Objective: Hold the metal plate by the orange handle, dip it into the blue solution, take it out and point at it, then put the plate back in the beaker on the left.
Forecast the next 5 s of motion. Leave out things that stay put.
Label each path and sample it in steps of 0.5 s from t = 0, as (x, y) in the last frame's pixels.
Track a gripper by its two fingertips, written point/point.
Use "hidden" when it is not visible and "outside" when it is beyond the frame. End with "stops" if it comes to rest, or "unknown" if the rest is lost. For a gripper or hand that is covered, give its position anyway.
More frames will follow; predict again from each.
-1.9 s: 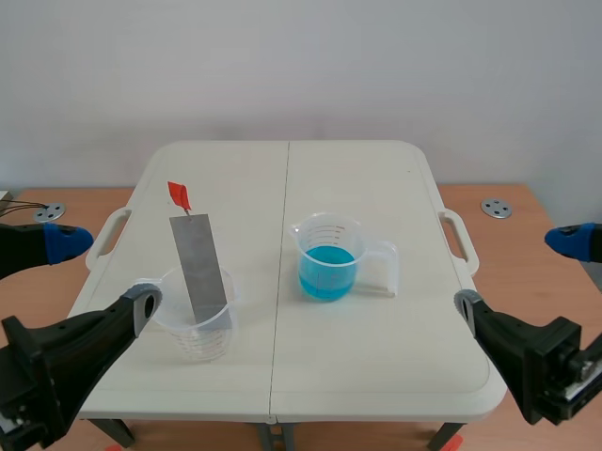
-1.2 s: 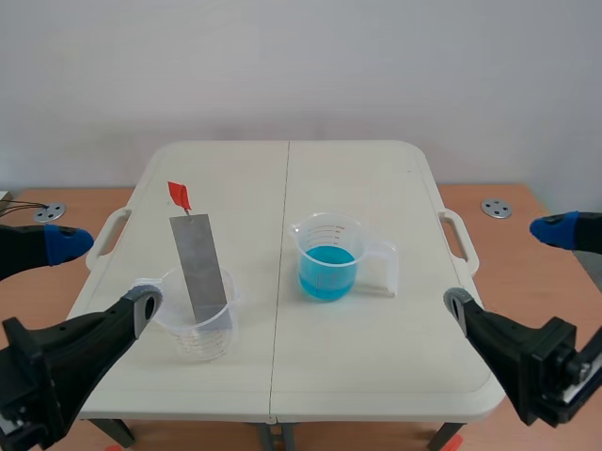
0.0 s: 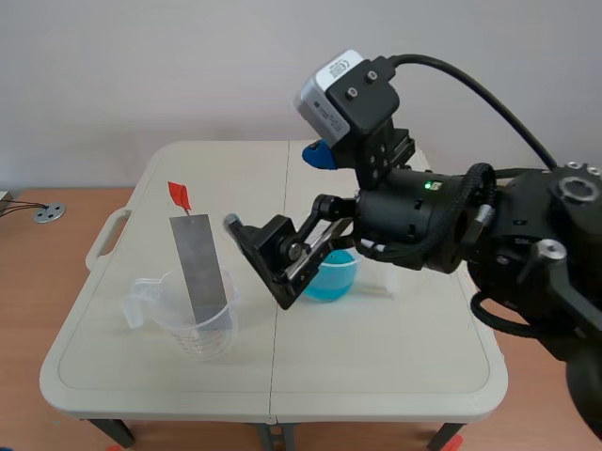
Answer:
metal plate with orange handle: (199, 266) (199, 266) (199, 266) (199, 266) (192, 267) (182, 269) (176, 266) (178, 229) (212, 185) (296, 131) (331, 113)
robot's left gripper: outside outside outside outside outside outside outside outside outside outside (31, 362)/(31, 362)
robot's right gripper: (239, 220)/(310, 160) (195, 223)/(259, 173) (138, 227)/(204, 174) (136, 232)/(189, 191) (153, 214)/(174, 197) (152, 208)/(152, 207) (150, 202)/(151, 201) (147, 160)/(148, 159) (192, 75)/(192, 74) (292, 14)/(293, 14) (332, 14)/(332, 14)

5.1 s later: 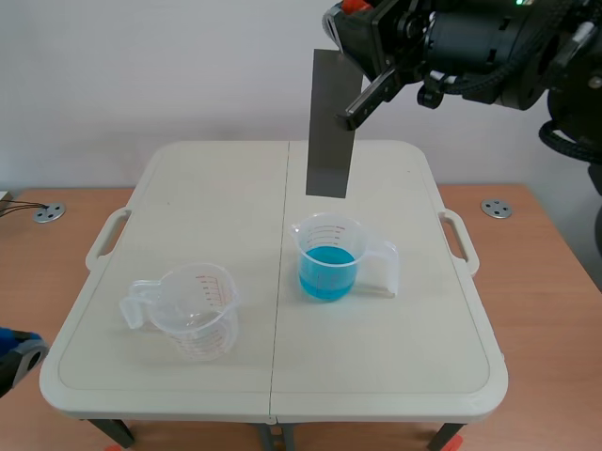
metal plate with orange handle: (332, 114) (332, 117) (337, 115) (338, 114) (340, 114) (341, 114) (343, 114) (343, 114) (344, 127) (345, 150) (341, 178)
robot's left gripper: (35, 344)/(35, 344) (88, 222)/(88, 222) (144, 184)/(144, 184) (205, 197)/(205, 197) (269, 192)/(269, 192) (291, 181)/(291, 181) (290, 182)/(290, 182) (273, 183)/(273, 183) (137, 207)/(137, 207) (2, 242)/(2, 242) outside
robot's right gripper: (334, 20)/(334, 19) (334, 24)/(334, 24) (344, 19)/(344, 18) (345, 18)/(346, 17) (345, 18)/(346, 18) (345, 18)/(346, 18) (345, 18)/(346, 18) (345, 18)/(346, 18) (347, 37)/(347, 36) (346, 65)/(346, 65) (342, 114)/(342, 114)

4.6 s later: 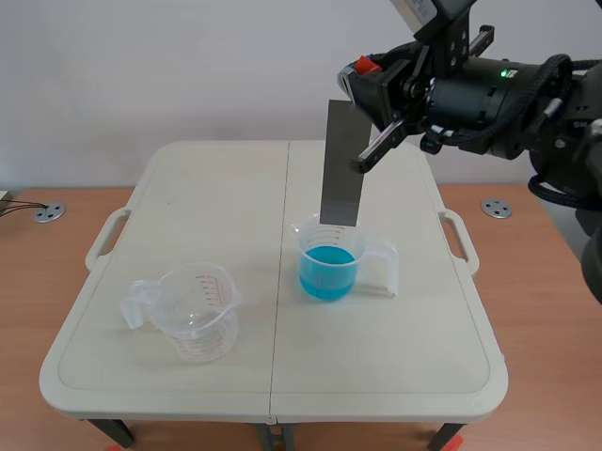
metal plate with orange handle: (345, 154) (340, 184) (336, 214) (332, 232) (331, 232) (331, 232) (331, 232) (331, 232) (331, 232) (331, 208) (330, 168)
robot's right gripper: (347, 74)/(347, 74) (342, 124)/(343, 124) (333, 176)/(333, 175) (329, 180)/(330, 180) (330, 181)/(330, 180) (330, 181)/(330, 180) (330, 181)/(330, 180) (329, 180)/(330, 180) (329, 180)/(330, 180) (322, 160)/(322, 160) (314, 106)/(314, 106)

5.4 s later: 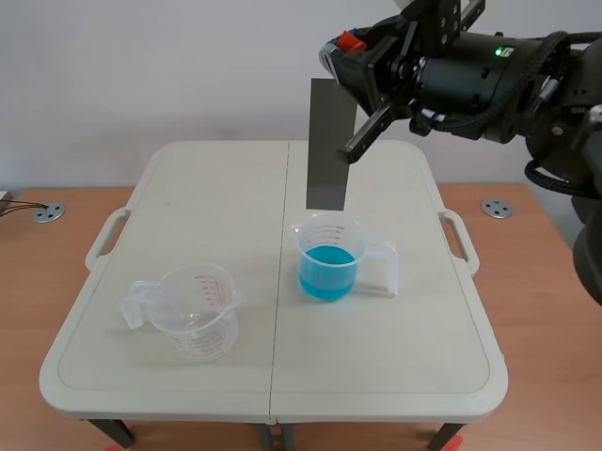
metal plate with orange handle: (330, 135) (332, 106) (335, 91) (333, 91) (332, 90) (337, 90) (337, 90) (336, 90) (334, 89) (289, 109) (228, 137)
robot's left gripper: outside (24, 211)/(24, 211) (140, 191)/(140, 191) (215, 180)/(215, 180) (263, 183)/(263, 183) (264, 180)/(264, 180) (263, 181)/(263, 181) (167, 183)/(167, 183) (24, 213)/(24, 213) outside outside
robot's right gripper: (329, 52)/(329, 52) (324, 0)/outside outside outside outside outside outside outside outside (275, 1)/(275, 1) (198, 36)/(199, 35)

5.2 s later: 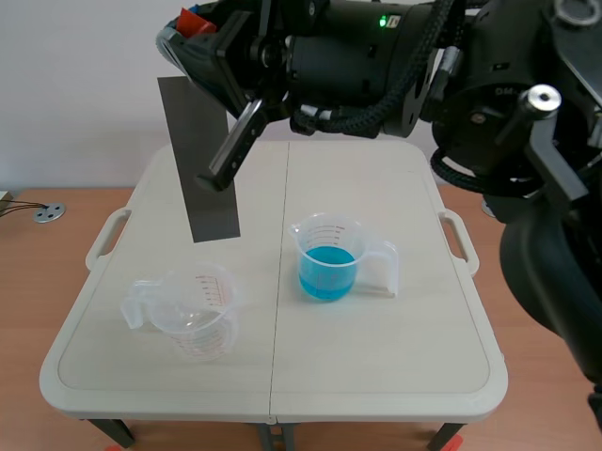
metal plate with orange handle: (203, 148) (156, 152) (141, 167) (148, 191) (155, 214) (168, 244) (183, 274) (188, 288) (195, 280) (201, 272) (202, 272)
robot's right gripper: (170, 39)/(170, 39) (97, 41)/(97, 40) (75, 48)/(75, 47) (94, 89)/(95, 89) (111, 126)/(111, 125) (133, 174)/(134, 173) (155, 210)/(155, 209) (161, 228)/(161, 228) (152, 242)/(176, 214) (135, 258)/(199, 189) (168, 210)/(236, 150)

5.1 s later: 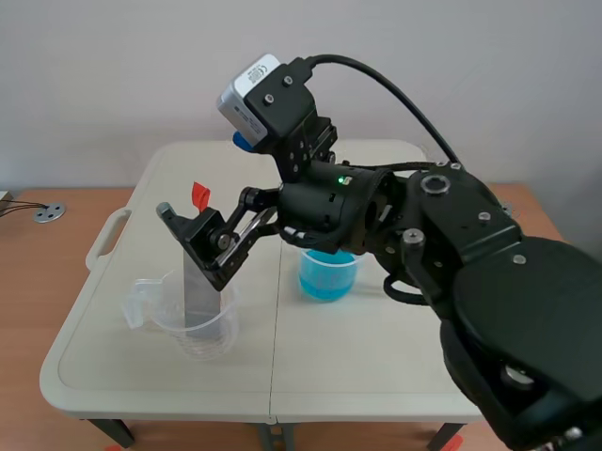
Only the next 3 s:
robot's left gripper: outside outside/(29, 264) (14, 141)/(93, 203) (101, 157)/(167, 223) (104, 150)/(169, 215) stops
robot's right gripper: (165, 208)/(235, 143) (224, 222)/(306, 146) (306, 257)/(384, 184) (370, 264)/(445, 190) stops

